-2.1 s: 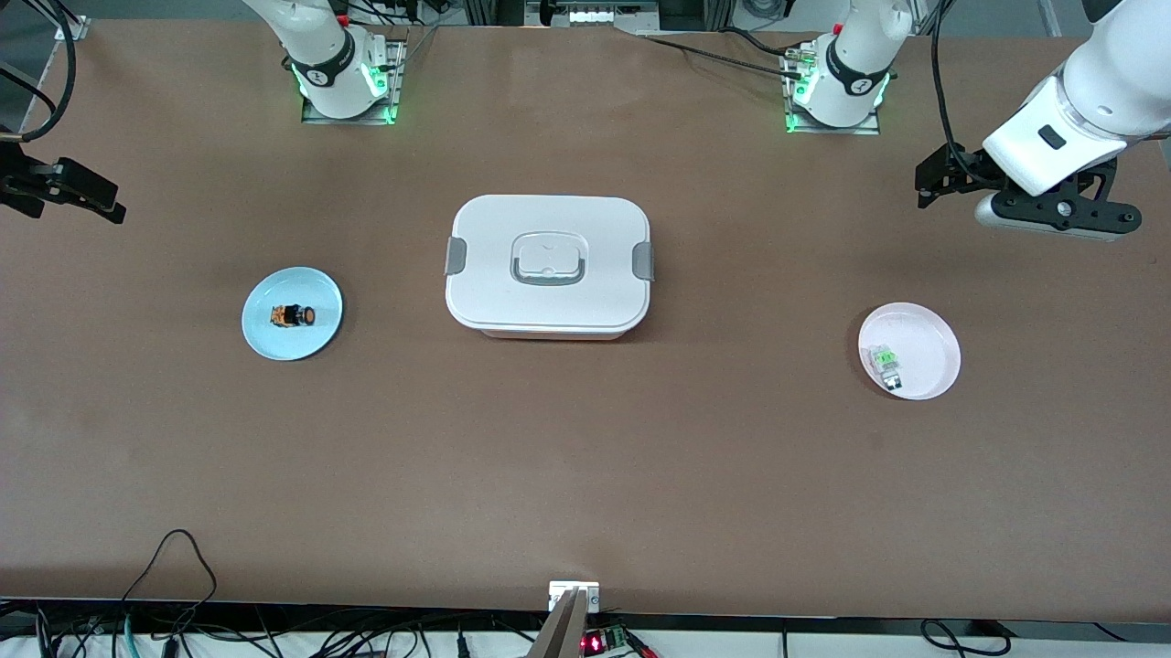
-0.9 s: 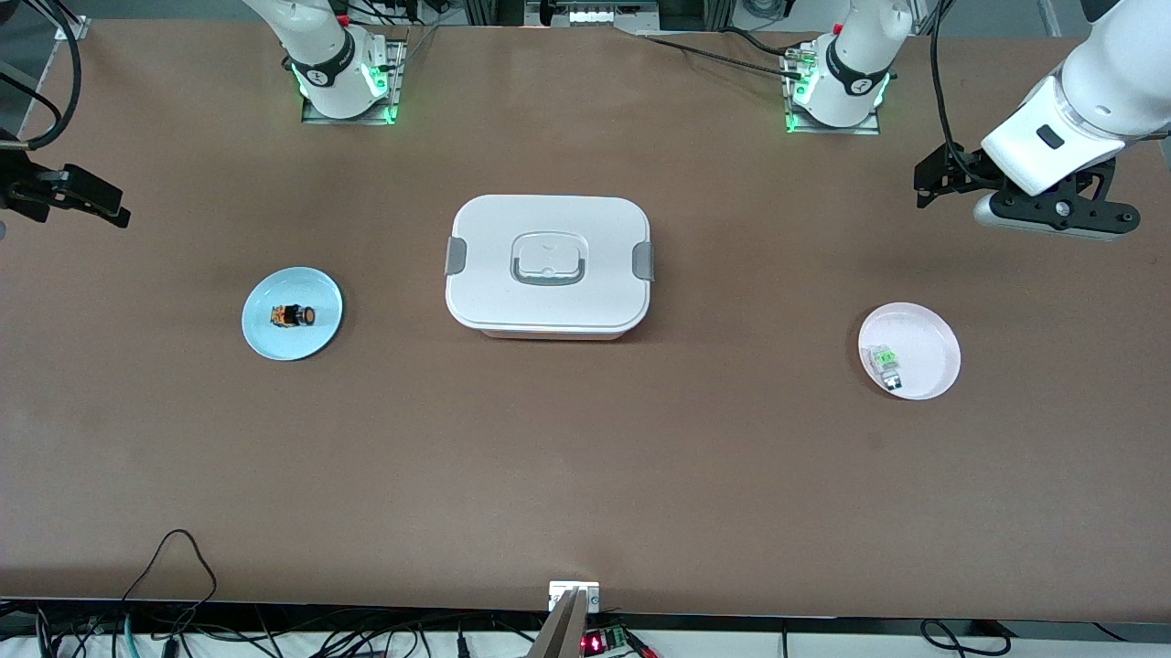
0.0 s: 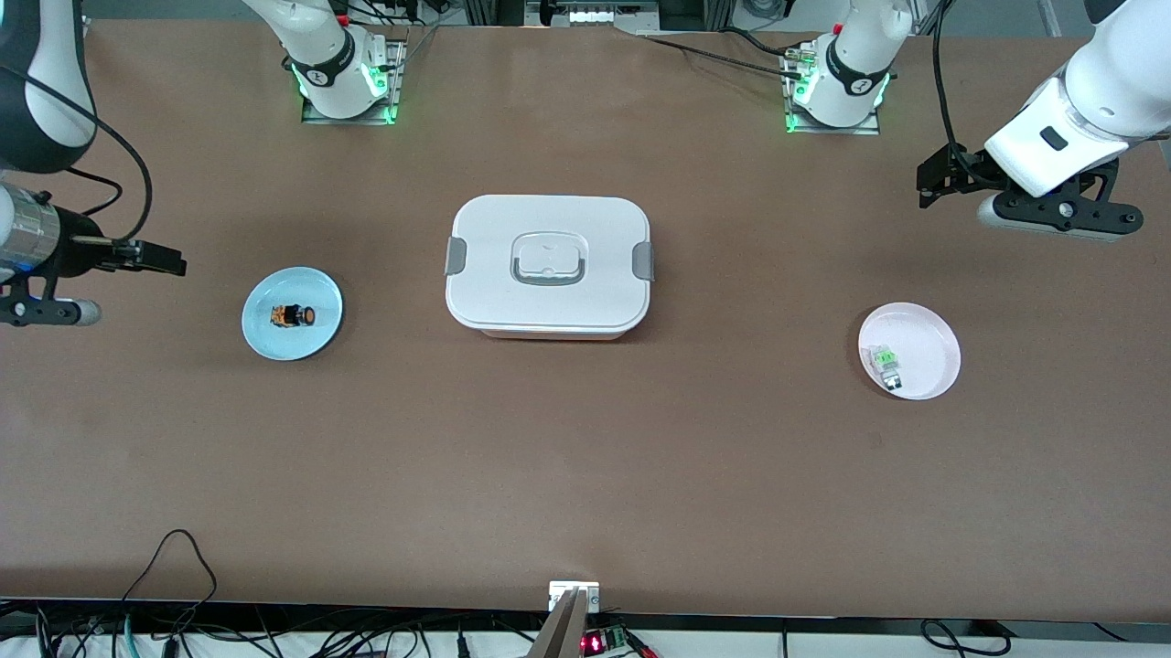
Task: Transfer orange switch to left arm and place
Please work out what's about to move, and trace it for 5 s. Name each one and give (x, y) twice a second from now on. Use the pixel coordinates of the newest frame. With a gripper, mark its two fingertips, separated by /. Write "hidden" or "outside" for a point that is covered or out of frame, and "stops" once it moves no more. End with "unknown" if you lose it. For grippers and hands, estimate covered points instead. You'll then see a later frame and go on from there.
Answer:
robot's right gripper: (118, 265)/(181, 269) (170, 301)/(226, 304) (212, 310)/(264, 311) (236, 306)/(285, 305) (247, 312)/(296, 308) (259, 322)/(306, 319) (265, 324)/(311, 320) stops

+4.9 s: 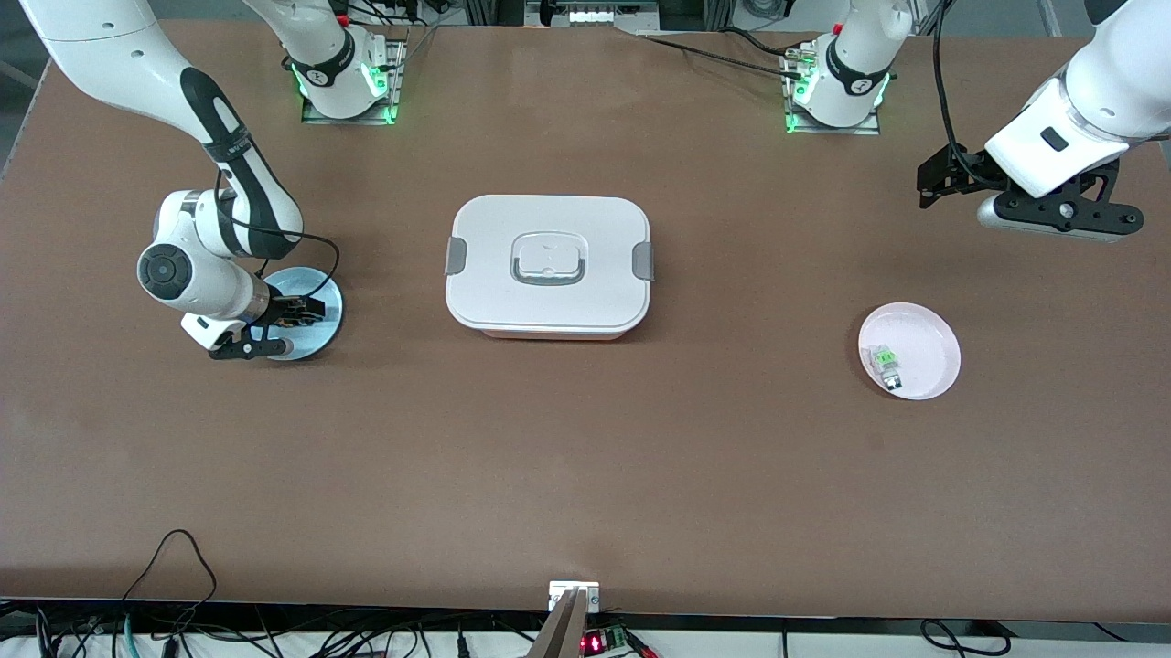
orange and black switch: (293, 316) (293, 316) (293, 316) (293, 316) (291, 314) (291, 312) (301, 308) (311, 303) (393, 276) (477, 248) (529, 222)
robot's left gripper: (925, 202)/(999, 211) (925, 202)/(999, 211) (925, 202)/(999, 211) (925, 202)/(999, 211) (923, 195)/(997, 205) (903, 178)/(973, 190) (890, 168)/(953, 182) (880, 166)/(939, 184) (876, 157)/(910, 193) (855, 126)/(848, 180) (833, 188)/(799, 241)
robot's right gripper: (271, 320)/(316, 316) (271, 320)/(316, 316) (274, 320)/(316, 317) (281, 321)/(316, 317) (285, 325)/(320, 320) (259, 333)/(298, 326) (250, 343)/(294, 331) (286, 345)/(332, 324) (367, 316)/(406, 280) (483, 268)/(509, 222) (528, 244)/(545, 196)

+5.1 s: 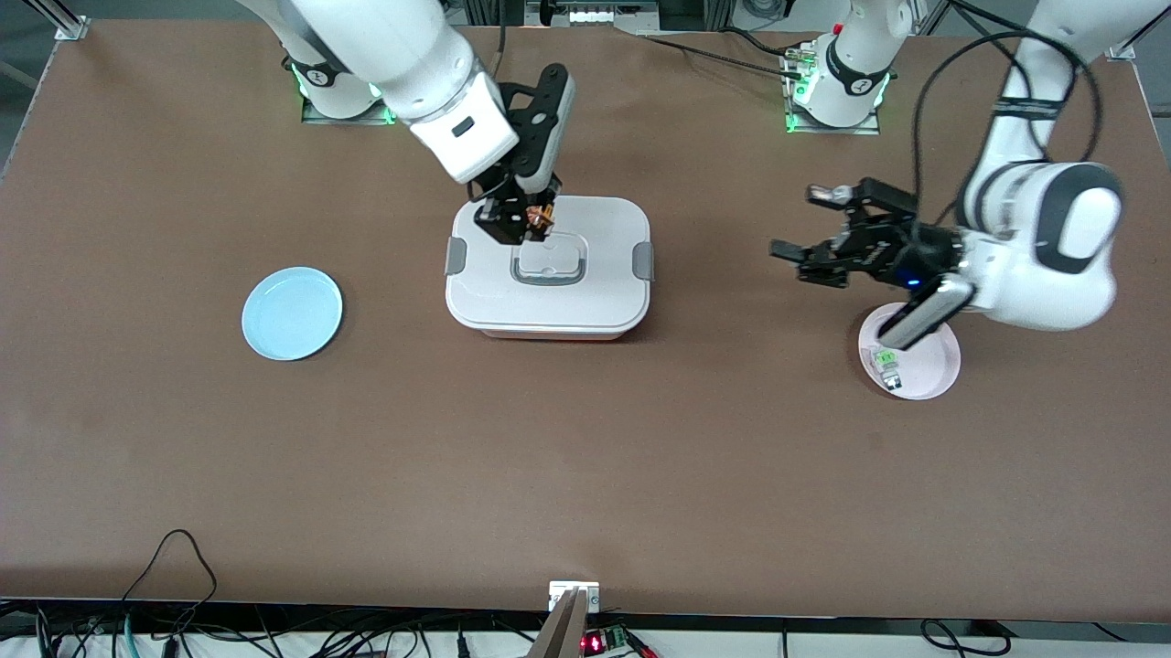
orange and black switch: (536, 218) (561, 200) (571, 194) (572, 197) (571, 200) (567, 203) (567, 203) (567, 203) (578, 220) (623, 244) (664, 265)
robot's left gripper: (811, 193)/(777, 243) (712, 218)/(694, 258) (636, 198)/(634, 240) (579, 181)/(583, 218) (565, 181)/(569, 205) (564, 187)/(567, 204) (562, 186)/(565, 202) (563, 186)/(565, 202) (578, 200)/(580, 216) (608, 221)/(612, 237) (679, 253)/(686, 270)
robot's right gripper: (536, 239)/(551, 191) (561, 222)/(573, 174) (572, 215)/(582, 168) (574, 216)/(584, 169) (568, 226)/(578, 179) (565, 226)/(575, 180) (564, 231)/(579, 170) (556, 226)/(573, 165) (534, 225)/(554, 162) (493, 252)/(522, 189) (405, 299)/(450, 245)

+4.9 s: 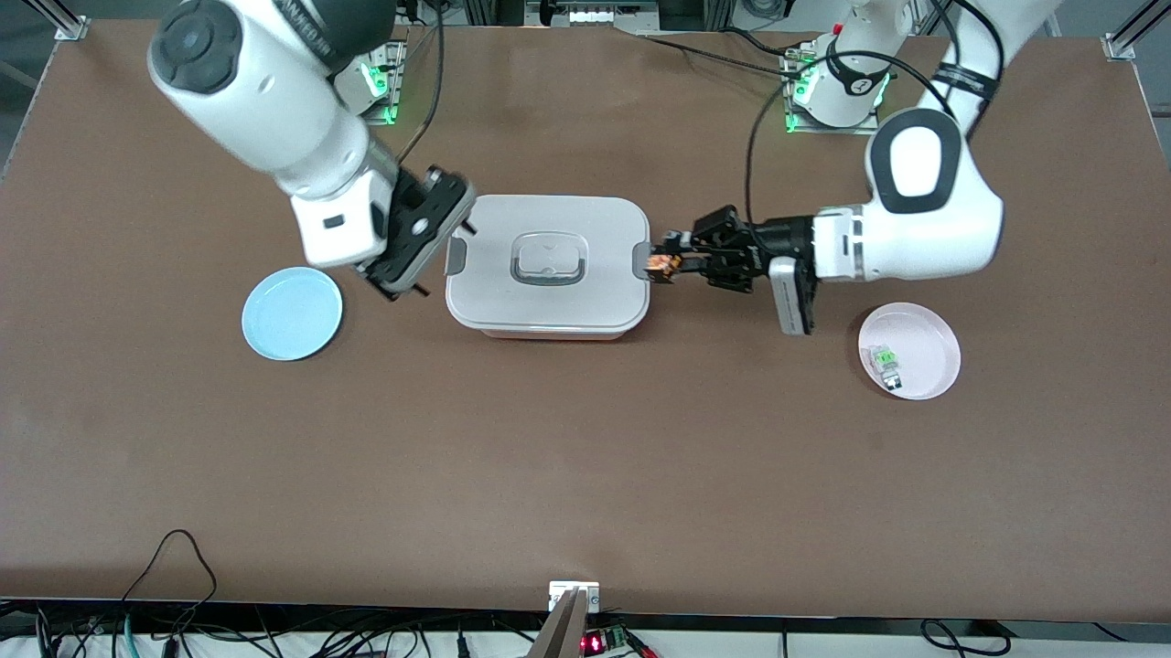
orange and black switch: (664, 265) hidden hidden hidden hidden hidden hidden hidden hidden (924, 347) (924, 347)
robot's left gripper: (664, 247)/(671, 264) (768, 282)/(776, 298) (851, 300)/(864, 315) (912, 305)/(928, 320) (917, 328)/(931, 341) (923, 337)/(936, 351) (920, 342)/(930, 357) (916, 330)/(941, 370) (918, 318)/(952, 358) (929, 298)/(978, 335) (934, 260)/(996, 290)
robot's right gripper: (423, 289)/(466, 233) (297, 335)/(353, 301) (263, 323)/(326, 320) (112, 278)/(183, 292) (43, 225)/(120, 237) (54, 209)/(127, 213) stops

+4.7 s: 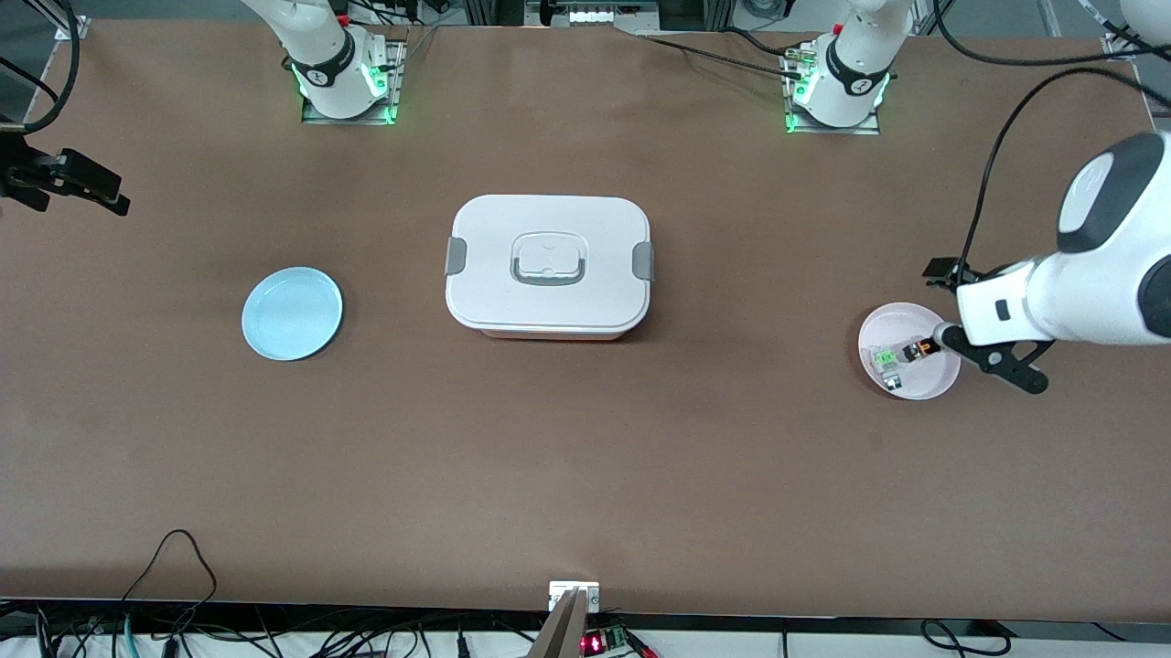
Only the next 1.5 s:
robot's left gripper: (933, 280)/(990, 312) (936, 261)/(1001, 288) (956, 278)/(1026, 294) (972, 212)/(1046, 222)

